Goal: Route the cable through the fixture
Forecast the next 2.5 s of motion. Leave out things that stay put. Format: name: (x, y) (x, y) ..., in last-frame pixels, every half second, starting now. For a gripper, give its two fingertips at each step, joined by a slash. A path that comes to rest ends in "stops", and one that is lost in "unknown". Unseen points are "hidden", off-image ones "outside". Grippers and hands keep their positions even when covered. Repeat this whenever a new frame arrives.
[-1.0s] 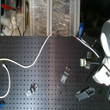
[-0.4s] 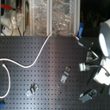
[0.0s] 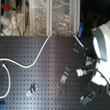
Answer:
robot gripper: (92, 59)/(94, 58) (89, 59)/(91, 58) (86, 58)/(88, 58) (83, 57)/(84, 57) (79, 56)/(81, 56) (76, 56)/(78, 55)

